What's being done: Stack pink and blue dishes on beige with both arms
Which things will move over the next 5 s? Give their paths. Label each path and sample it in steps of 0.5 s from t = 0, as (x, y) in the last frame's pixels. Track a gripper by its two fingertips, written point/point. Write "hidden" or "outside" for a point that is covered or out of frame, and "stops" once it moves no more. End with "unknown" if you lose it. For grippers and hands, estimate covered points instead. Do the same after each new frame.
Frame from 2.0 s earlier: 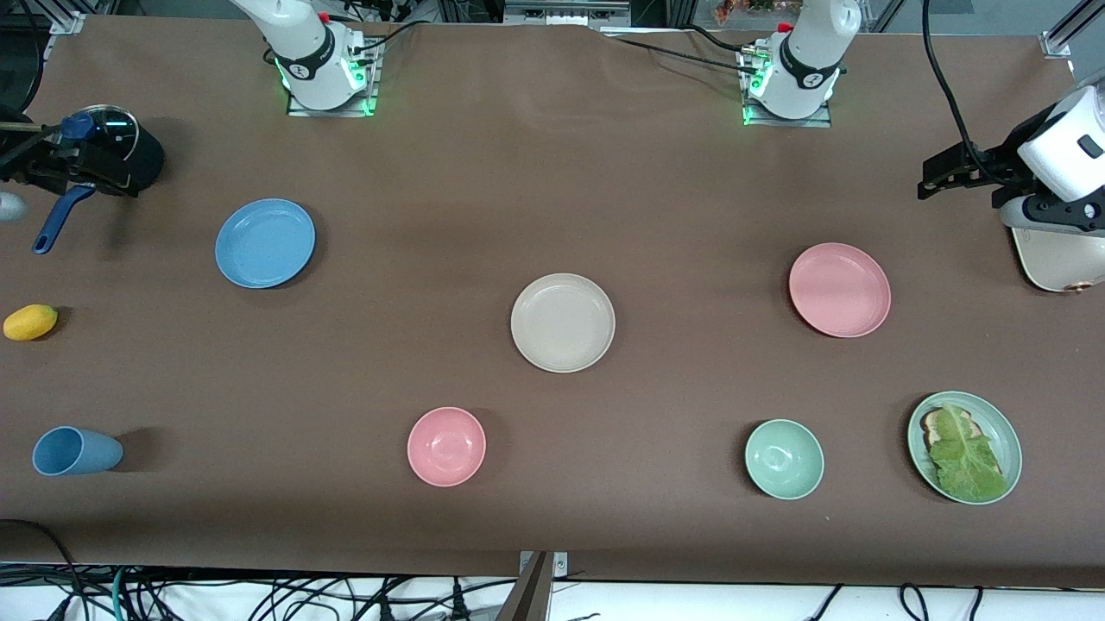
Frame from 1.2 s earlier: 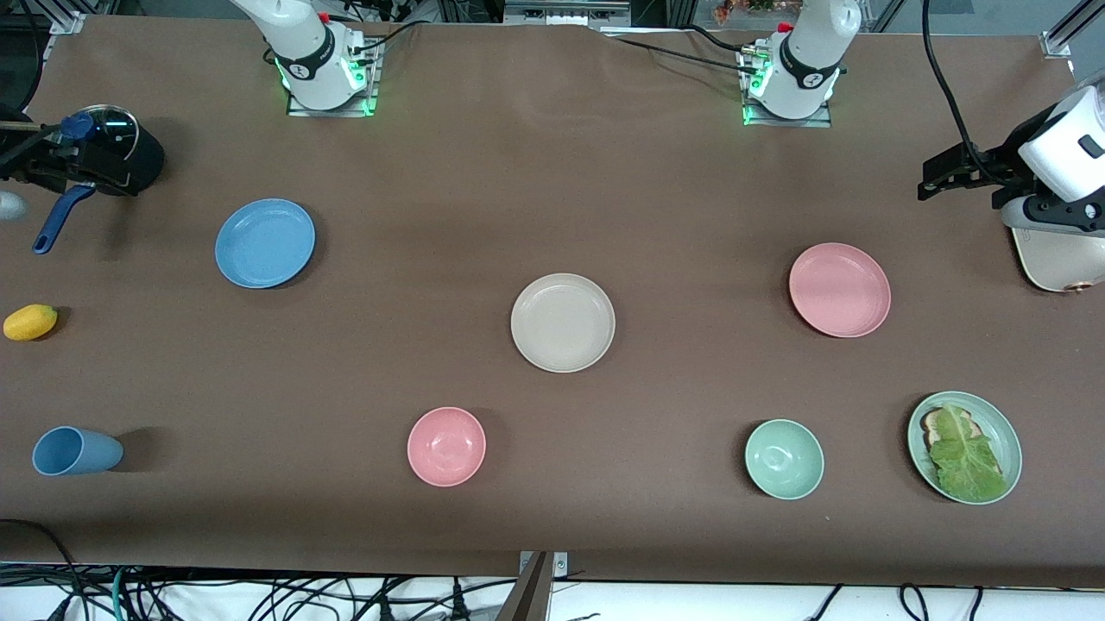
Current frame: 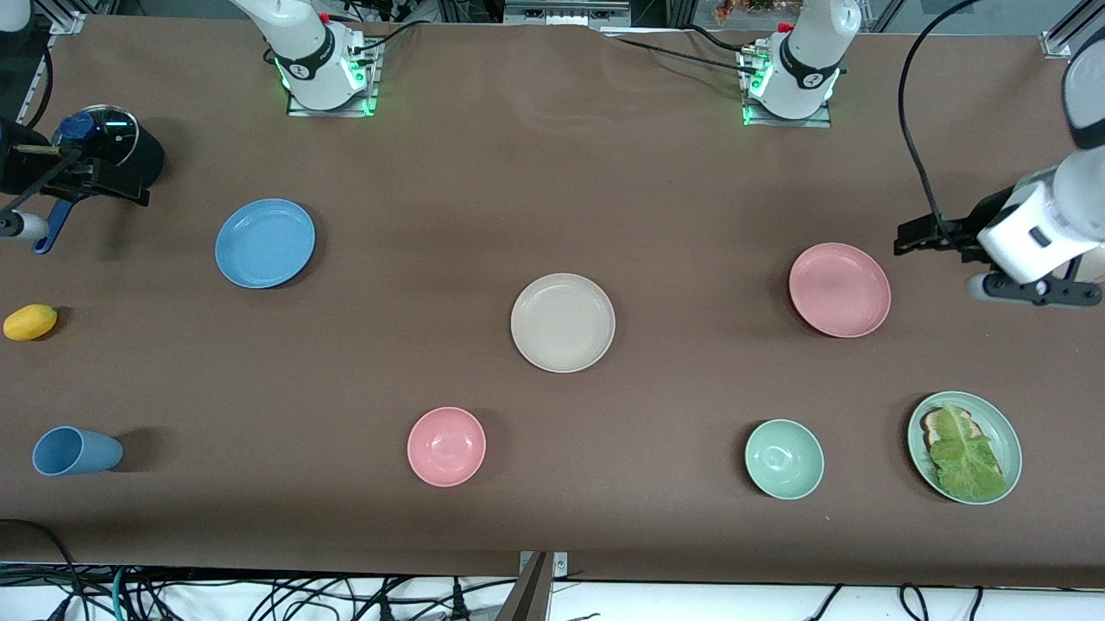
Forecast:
pink plate: (839, 290) (839, 290) (839, 290) (839, 290) (839, 290) (839, 290) (839, 290) (838, 289) (838, 292) (830, 297) (790, 294)
robot's left gripper: (898, 248)/(961, 254) (898, 275)/(954, 277) (913, 293)/(962, 301) (896, 287)/(938, 297) (883, 280)/(918, 292) (871, 284)/(903, 296) (866, 288)/(890, 298) (870, 298)/(878, 302) (875, 303)/(877, 304) (895, 306)/(897, 307) (849, 304)/(851, 305)

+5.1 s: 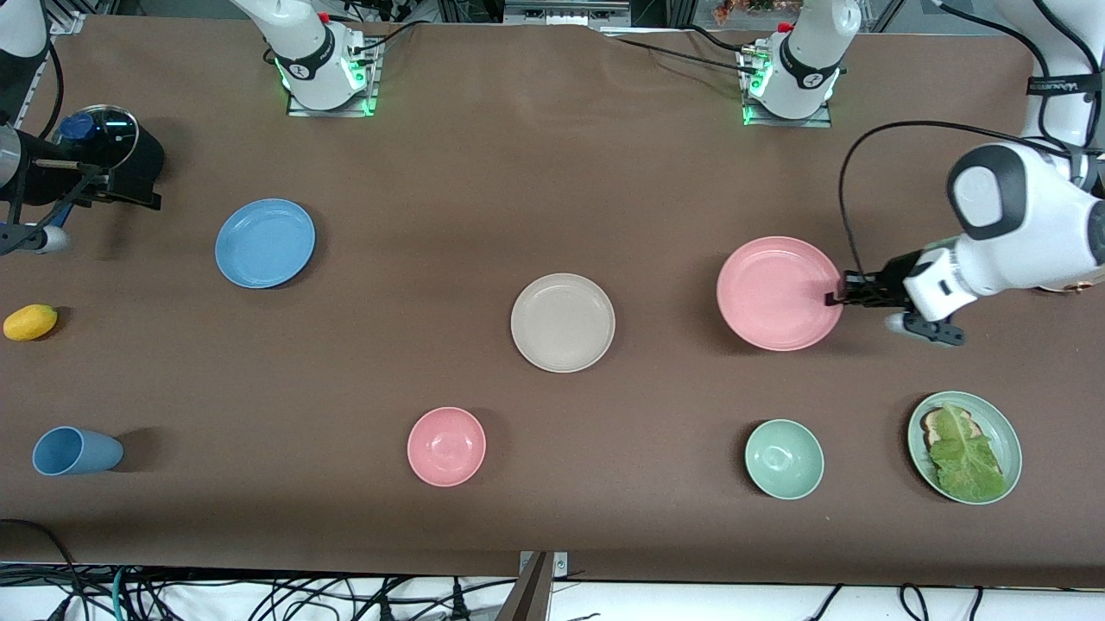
pink plate: (780, 293) (701, 288) (631, 293) (605, 297) (581, 300) (567, 307) (565, 319) stops
robot's left gripper: (829, 301)/(832, 302) (752, 283)/(755, 283) (681, 283)/(685, 283) (633, 280)/(636, 279) (615, 284)/(618, 284) (609, 293)/(612, 292) (605, 302)/(609, 302) (602, 315)/(616, 311) (600, 326)/(638, 316) (672, 331)/(722, 328) (787, 316)/(843, 323)
robot's right gripper: (93, 201)/(156, 203) (93, 201)/(156, 203) (93, 201)/(156, 203) (93, 200)/(156, 203) (93, 199)/(156, 202) (93, 199)/(156, 202) (93, 199)/(156, 202) (93, 198)/(156, 201) (93, 198)/(155, 200) (98, 210)/(159, 213) (126, 241)/(177, 243)

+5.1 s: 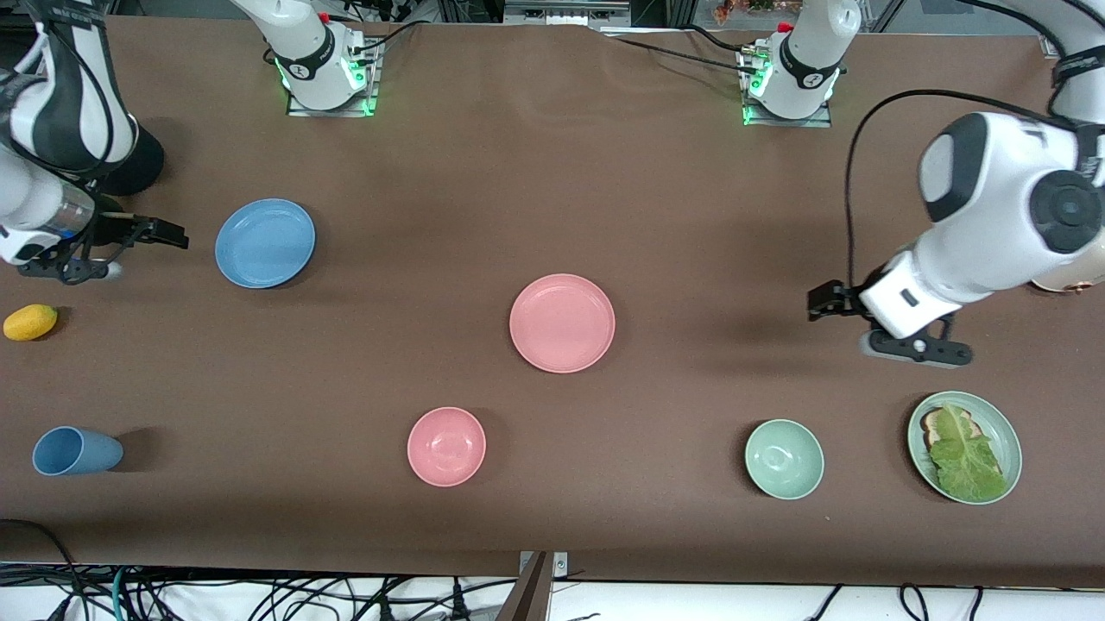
blue plate: (266, 243) (266, 243) (266, 243) (269, 252) (275, 262) (284, 269) (337, 276) (453, 282) (516, 296) (550, 310) (563, 318)
robot's left gripper: (814, 314)/(871, 324) (891, 298)/(951, 308) (934, 261)/(1002, 273) (959, 242)/(1030, 248) (952, 227)/(1019, 229) (939, 210)/(1005, 213) (955, 208)/(1025, 211) (956, 208)/(1026, 211) (954, 209)/(1025, 212) stops
robot's right gripper: (135, 242)/(184, 244) (172, 244)/(216, 244) (198, 246)/(235, 247) (226, 252)/(238, 252) (235, 255)/(238, 256) (233, 260)/(234, 260) (279, 276)/(281, 276) (402, 276)/(404, 276) (494, 295)/(496, 295) (514, 308)/(516, 308) (512, 312)/(514, 312)

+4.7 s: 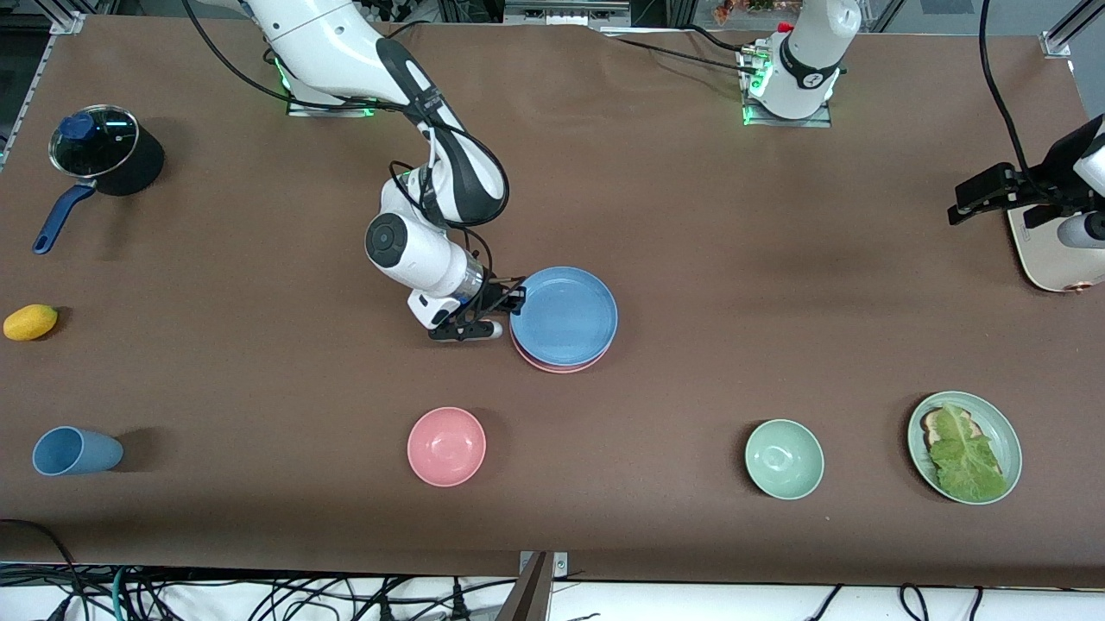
robot's right gripper: (515, 311)/(517, 311) (510, 314)/(512, 314) (484, 314)/(511, 311) (359, 299)/(411, 293) (182, 240)/(244, 244) (101, 232)/(167, 239) (93, 193)/(162, 200) (80, 185)/(145, 196) (84, 187)/(149, 197) stops

